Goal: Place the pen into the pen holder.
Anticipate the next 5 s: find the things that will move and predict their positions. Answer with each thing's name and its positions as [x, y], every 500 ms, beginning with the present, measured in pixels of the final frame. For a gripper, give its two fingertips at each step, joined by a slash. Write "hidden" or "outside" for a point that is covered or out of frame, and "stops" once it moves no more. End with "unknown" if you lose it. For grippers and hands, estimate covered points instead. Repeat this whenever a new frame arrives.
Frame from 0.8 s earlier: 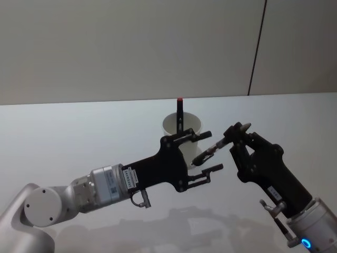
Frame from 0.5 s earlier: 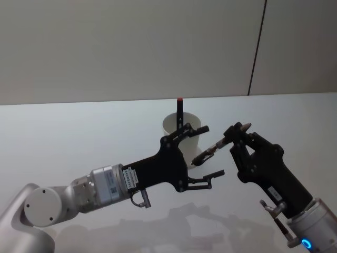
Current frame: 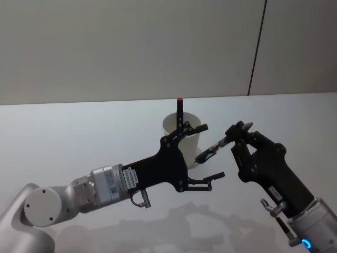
black gel pen: [223, 143] [232, 132] [240, 119] [227, 111] [209, 108] hidden hidden hidden [190, 139] stops
robot's right gripper: [231, 129]/[236, 127] [236, 120]/[242, 118] [247, 107]/[252, 104] [226, 99]/[231, 97] [205, 97]/[211, 94] [194, 94]/[204, 90] [184, 93]/[211, 80] [186, 87]/[223, 70] [200, 77]/[240, 61] [220, 71]/[262, 56] [245, 75]/[290, 63]

